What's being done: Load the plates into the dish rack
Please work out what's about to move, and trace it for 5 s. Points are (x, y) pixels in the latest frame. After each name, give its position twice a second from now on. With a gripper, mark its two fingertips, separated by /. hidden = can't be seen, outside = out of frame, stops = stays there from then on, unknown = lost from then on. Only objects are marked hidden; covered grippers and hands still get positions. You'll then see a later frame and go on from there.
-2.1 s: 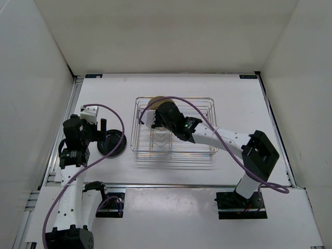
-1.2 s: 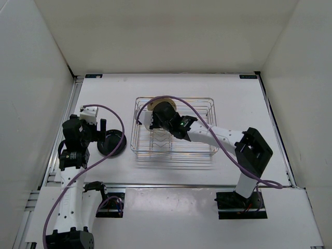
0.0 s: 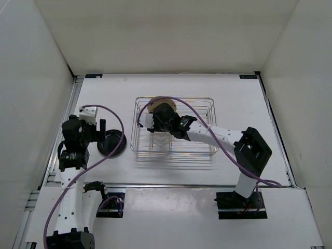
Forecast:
black plate: (112, 143) (112, 143) (112, 143) (112, 143) (112, 143) (112, 143) (112, 143) (113, 144) (115, 147) stops
robot's left gripper: (84, 125)/(103, 128) (84, 125)/(102, 128) (85, 138)/(102, 139) (86, 143)/(99, 141) (90, 144)/(101, 142) (92, 144)/(101, 142) (96, 143)/(103, 142) (99, 145)/(104, 145) (102, 147)/(102, 147) stops
robot's right gripper: (159, 124)/(160, 117) (162, 115)/(164, 101) (199, 62)/(216, 45) (224, 110)/(240, 101) (227, 113)/(242, 106) (226, 114)/(242, 107) stops

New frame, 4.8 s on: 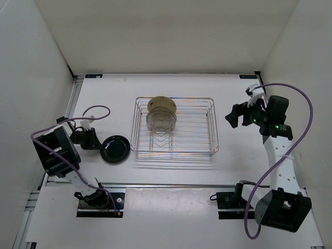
black plate: (115, 149) (114, 148) (86, 101) (109, 105) (136, 104) (158, 109) (160, 114) (163, 115) (162, 114) (161, 115) (162, 117)
robot's left gripper: (102, 148)/(103, 147) (101, 144)/(101, 144) (68, 87)/(68, 87) (96, 95)/(96, 95) (127, 90)/(127, 90) (154, 97)/(154, 97) (159, 102)/(159, 102) (162, 104)/(162, 104) (162, 103)/(162, 103) (160, 105)/(160, 105) (161, 107)/(161, 107)

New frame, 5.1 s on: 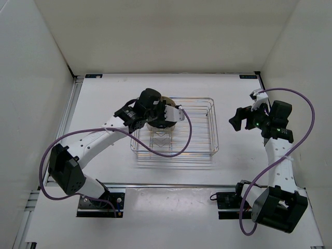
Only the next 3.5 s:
black plate: (162, 118) (163, 123) (162, 126) stops
robot's left gripper: (161, 108)/(161, 108) (163, 113)/(163, 113) (162, 120)/(162, 120) (162, 121)/(162, 121) (161, 120)/(161, 122) (159, 117)/(159, 122) (155, 89)/(160, 104) (98, 112)/(115, 120)
robot's right gripper: (230, 120)/(246, 114) (230, 119)/(246, 114) (232, 119)/(248, 114) (233, 119)/(249, 114) (235, 119)/(251, 114) (235, 118)/(252, 114) (237, 119)/(253, 115) (244, 122)/(263, 121)

